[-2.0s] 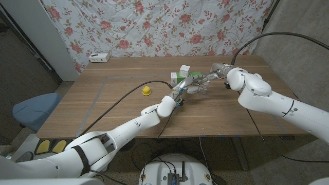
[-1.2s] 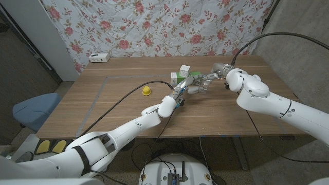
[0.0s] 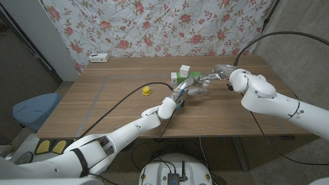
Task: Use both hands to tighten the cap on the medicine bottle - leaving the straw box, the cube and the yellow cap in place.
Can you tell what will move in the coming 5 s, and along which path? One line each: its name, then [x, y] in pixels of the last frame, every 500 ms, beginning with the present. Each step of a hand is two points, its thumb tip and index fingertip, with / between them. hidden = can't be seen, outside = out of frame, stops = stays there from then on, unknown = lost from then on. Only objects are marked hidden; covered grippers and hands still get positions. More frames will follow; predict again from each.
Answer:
right robot hand: [200, 80]/[210, 81] [201, 81]/[210, 79] [203, 83]/[209, 78] stops

